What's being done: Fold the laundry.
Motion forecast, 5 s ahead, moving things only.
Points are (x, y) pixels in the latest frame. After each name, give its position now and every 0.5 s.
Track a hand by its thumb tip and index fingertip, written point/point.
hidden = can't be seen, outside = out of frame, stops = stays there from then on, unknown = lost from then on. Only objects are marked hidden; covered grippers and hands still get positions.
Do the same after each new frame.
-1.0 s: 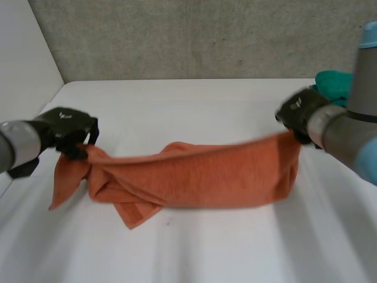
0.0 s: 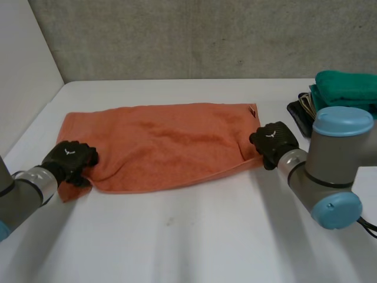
orange towel: (160, 146) (163, 147) (165, 147) (166, 145) (172, 166) (178, 189) (172, 156) (173, 160) (225, 164) (226, 162) (201, 167)
left robot hand: (88, 183)/(95, 163) (92, 188)/(99, 162) (97, 192)/(103, 162) (82, 177)/(85, 160) (67, 197)/(76, 184) (60, 215)/(76, 200) (81, 139)/(90, 118) (87, 150)/(102, 104) (84, 156)/(99, 104) (85, 160)/(98, 106) (106, 166)/(123, 110)
right robot hand: (267, 167)/(254, 143) (276, 170)/(266, 149) (286, 173)/(278, 156) (286, 174)/(278, 156) (297, 188)/(285, 171) (307, 192)/(292, 176) (283, 129)/(279, 108) (289, 159)/(281, 126) outside (176, 177)/(157, 154) (215, 186)/(197, 146)

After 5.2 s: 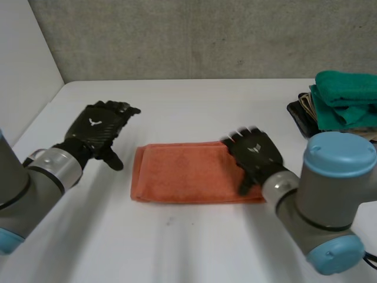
orange towel: (200, 173) (180, 177) (173, 180) (175, 180) (175, 180) (174, 175) (183, 139) (276, 40) (348, 76) (355, 90) (355, 90)
left robot hand: (120, 168)/(140, 111) (114, 163)/(129, 105) (137, 188)/(148, 135) (150, 167)/(167, 111) (162, 160)/(200, 97) (177, 174)/(227, 108) (170, 149)/(215, 78) (168, 109)/(207, 25) (182, 130)/(223, 51) (192, 132)/(239, 46) (133, 139)/(165, 65)
right robot hand: (242, 192)/(223, 141) (187, 200)/(158, 156) (185, 198)/(165, 156) (200, 183)/(179, 134) (192, 195)/(171, 152) (183, 208)/(169, 171) (193, 156)/(183, 117) (294, 46)/(288, 21) (364, 100)/(362, 76) outside outside

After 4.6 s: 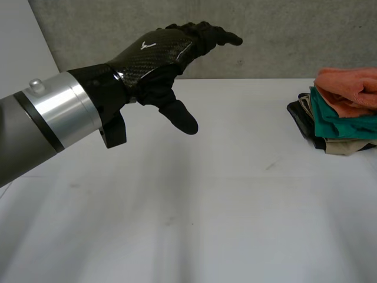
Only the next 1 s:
left robot hand: (194, 131)/(242, 42) (117, 141)/(146, 70) (41, 152)/(51, 99)

